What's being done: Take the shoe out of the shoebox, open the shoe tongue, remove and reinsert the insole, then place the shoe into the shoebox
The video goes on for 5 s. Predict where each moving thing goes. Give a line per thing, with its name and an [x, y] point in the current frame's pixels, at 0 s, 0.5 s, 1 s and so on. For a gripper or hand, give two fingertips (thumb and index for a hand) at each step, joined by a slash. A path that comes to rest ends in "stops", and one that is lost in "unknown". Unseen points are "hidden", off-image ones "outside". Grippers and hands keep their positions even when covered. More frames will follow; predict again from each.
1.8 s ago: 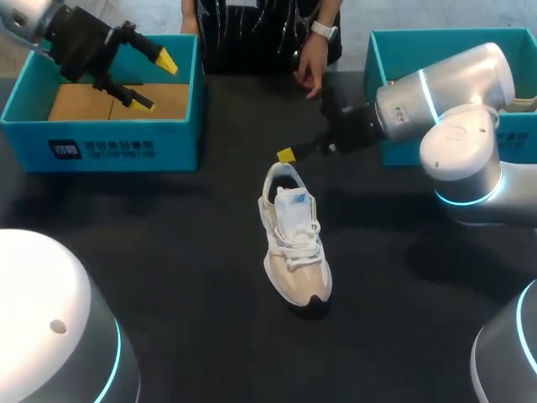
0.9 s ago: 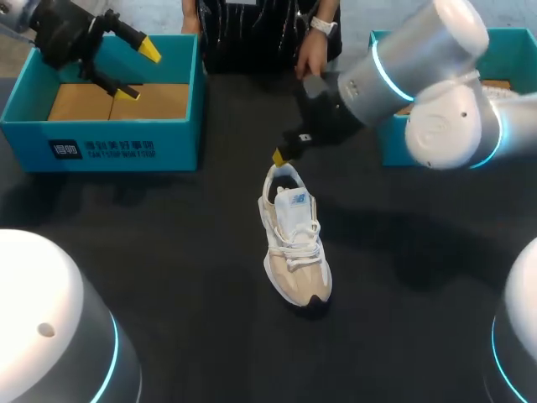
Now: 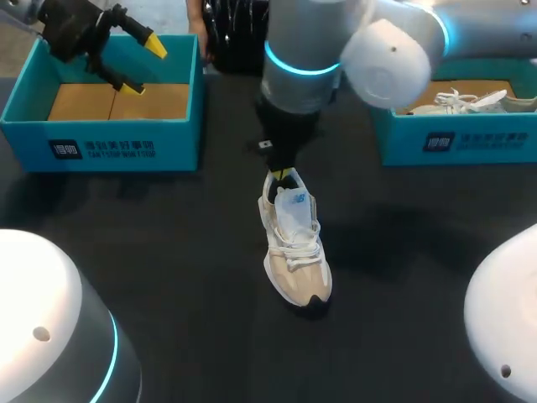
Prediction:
hand on the left: [206, 55]/[201, 62] [222, 57]/[218, 65] [229, 48]/[225, 54] [203, 36]/[200, 43] [177, 22]/[175, 30] [188, 26]/[183, 34] [216, 41]/[216, 49] [220, 48]/[218, 56] [204, 50]/[199, 59] outside outside
hand on the right: outside outside outside outside [298, 12]/[302, 20] [322, 22]/[327, 30] [348, 38]/[352, 47] [352, 46]/[355, 56] [342, 48]/[346, 58] outside outside
robot's left gripper: [163, 57]/[143, 91] [168, 57]/[148, 91] [166, 56]/[144, 89] [166, 61]/[144, 94] [168, 65]/[146, 98] [168, 66]/[147, 99] [171, 66]/[149, 99] [165, 65]/[142, 98] stops
robot's right gripper: [278, 176]/[278, 176] [274, 176]/[274, 176] [283, 187]/[283, 187] [291, 208]/[291, 208] [295, 217]/[295, 217] [294, 208]/[294, 208] [292, 199]/[292, 199] [286, 194]/[286, 194] [285, 202]/[285, 202] [288, 202]/[288, 202] [298, 211]/[298, 211]

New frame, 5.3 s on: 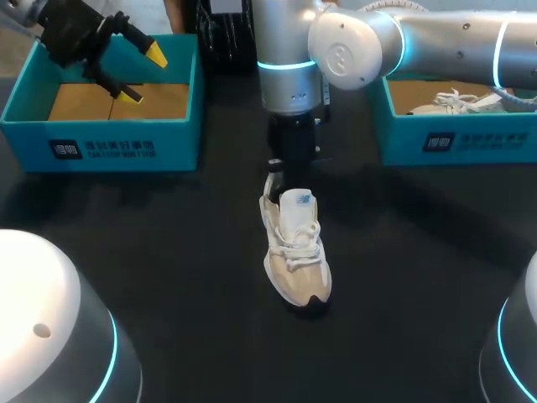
robot's right gripper: [298, 210]/[298, 210] [295, 213]/[296, 212] [277, 214]/[308, 208] [268, 213]/[310, 204] [266, 206]/[310, 197] [266, 196]/[311, 186] [262, 205]/[309, 198] [282, 220]/[308, 217] [288, 215]/[306, 213] [290, 214]/[303, 213] [286, 211]/[303, 208]

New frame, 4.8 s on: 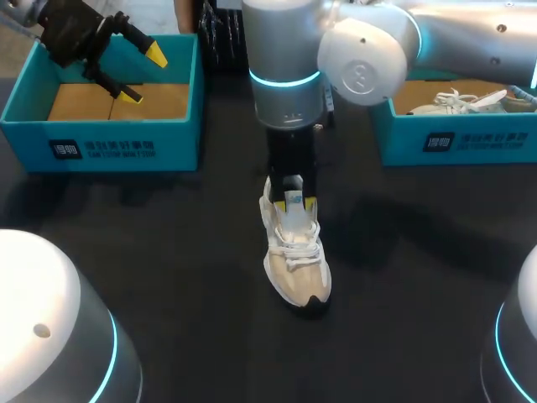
beige and white sneaker: [295, 239] [295, 239] [295, 239] [295, 239] [295, 239] [295, 239] [295, 239] [293, 239] [291, 239] [282, 235] [284, 209]
hand on the left: outside outside outside outside outside outside [171, 46]/[165, 53] [193, 47]/[188, 55] [215, 48]/[211, 56] [220, 45]/[216, 53] [227, 43]/[224, 50]
robot's right gripper: [286, 210]/[303, 208] [289, 213]/[305, 210] [278, 196]/[302, 184] [277, 192]/[293, 168] [270, 199]/[290, 162] [285, 188]/[296, 150] [284, 181]/[284, 144] [286, 187]/[283, 152] [284, 179]/[283, 168] [285, 177]/[285, 172] [286, 148]/[286, 143]

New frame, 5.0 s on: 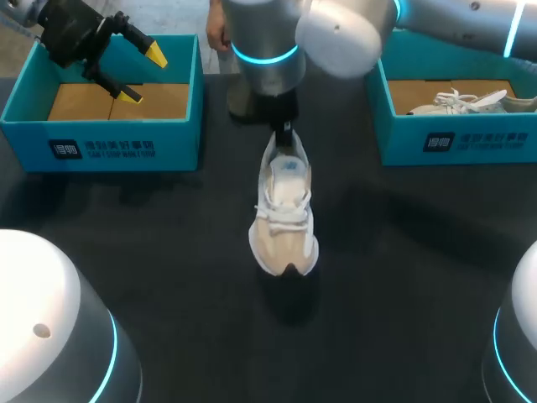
beige and white sneaker: [284, 209] [296, 174] [298, 155] [324, 142] [350, 129] [372, 120] [391, 114] [411, 108] [453, 96] [487, 82] [490, 75]
hand on the left: [227, 43]/[224, 50] [226, 35]/[221, 43] [214, 39]/[208, 46] [186, 35]/[180, 41] [158, 30]/[152, 36] [147, 28]/[141, 35] stops
hand on the right: outside [341, 18]/[343, 31] [324, 16]/[326, 29] [300, 16]/[303, 29] [276, 17]/[280, 29] [266, 17]/[271, 30] stops
robot's right gripper: [286, 148]/[286, 143] [296, 108]/[296, 103] [294, 86]/[293, 81] [294, 86]/[293, 81] [329, 67]/[328, 62] [385, 45]/[384, 40] [404, 42]/[403, 37] [404, 42]/[403, 38] [439, 35]/[438, 31] [486, 25]/[485, 21] [506, 20]/[505, 16]

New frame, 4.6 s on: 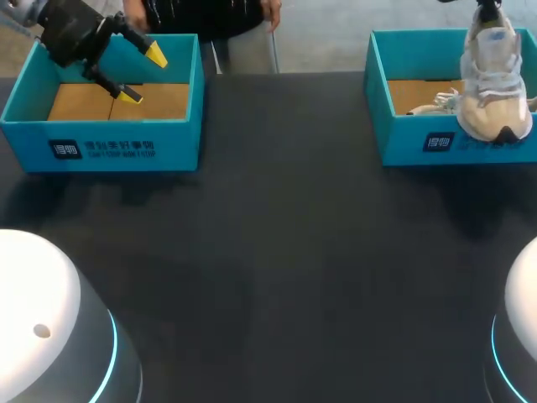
beige and white sneaker: [493, 79] [489, 74] [486, 69] [482, 60] [478, 43] [479, 45] [477, 44] [473, 39] stops
hand on the left: [146, 29]/[140, 35] [147, 29]/[141, 36] [148, 29]/[143, 36] [150, 30]/[144, 36] [157, 30]/[150, 36] [193, 27]/[185, 33] [301, 16]/[293, 21] [374, 11]/[365, 18] outside outside outside
hand on the right: [267, 18]/[272, 32] [268, 19]/[272, 32] [269, 19]/[273, 33] [270, 18]/[274, 32] [275, 13]/[279, 27] [293, 7]/[295, 18] outside outside outside outside outside
robot's left gripper: [164, 67]/[141, 99] [164, 67]/[141, 99] [164, 67]/[141, 99] [164, 67]/[141, 99] [164, 67]/[141, 99] [164, 67]/[141, 99] [164, 67]/[141, 99] [164, 67]/[141, 99] [164, 67]/[141, 99] [179, 39]/[156, 79] [166, 33]/[148, 77]
robot's right gripper: [491, 23]/[490, 19] [509, 20]/[508, 16] [525, 25]/[527, 21] outside outside outside outside outside outside outside outside

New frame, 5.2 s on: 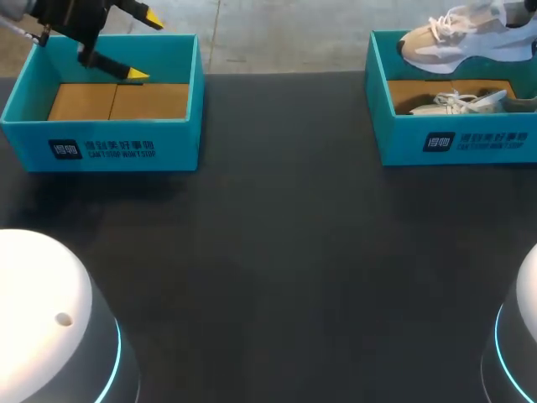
beige and white sneaker: [471, 39] [468, 42] [467, 42] [467, 41] [468, 44] [466, 50] [464, 57] [463, 63] [461, 69] [459, 77] [460, 80]
robot's left gripper: [160, 31]/[147, 75] [156, 32]/[158, 70] [153, 38]/[164, 70] [143, 36]/[169, 51] [132, 47]/[166, 46] [129, 70]/[165, 67] [118, 87]/[156, 82] [117, 104]/[156, 100] [117, 110]/[156, 104] stops
robot's right gripper: outside [534, 24]/outside [534, 23]/outside [534, 23]/outside [535, 27]/outside [532, 34]/[535, 32] [529, 40]/[534, 38] [527, 52]/[531, 51] [523, 60]/[528, 58] [522, 70]/[526, 69] [515, 75]/[531, 71]

